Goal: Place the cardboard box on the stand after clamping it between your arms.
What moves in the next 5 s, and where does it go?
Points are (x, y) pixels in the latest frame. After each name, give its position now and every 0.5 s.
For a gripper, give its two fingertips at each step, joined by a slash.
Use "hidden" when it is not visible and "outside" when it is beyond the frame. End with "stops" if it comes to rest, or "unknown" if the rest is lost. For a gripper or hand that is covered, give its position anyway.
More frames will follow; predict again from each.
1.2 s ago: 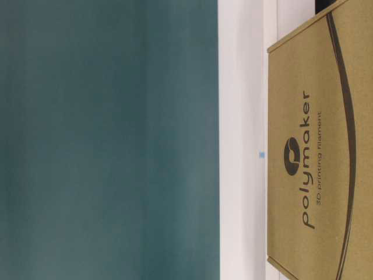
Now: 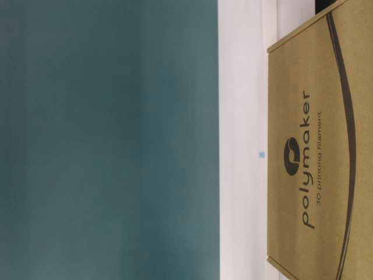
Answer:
brown Polymaker cardboard box: (344, 154) (344, 154) (344, 154) (344, 155) (251, 153) (224, 149) (223, 162) (216, 156) (220, 157) (221, 156) (221, 153)
left gripper: outside outside outside outside outside (228, 274)/(228, 279) (224, 261)/(226, 267) (216, 247)/(219, 252) (218, 243)/(221, 248) outside outside
right gripper: outside outside outside (358, 34)/(360, 27) (245, 30)/(246, 23) (226, 40)/(227, 33) (233, 56)/(235, 50) (236, 62)/(238, 56) (240, 69)/(243, 63) (221, 54)/(224, 49) (196, 35)/(200, 28)

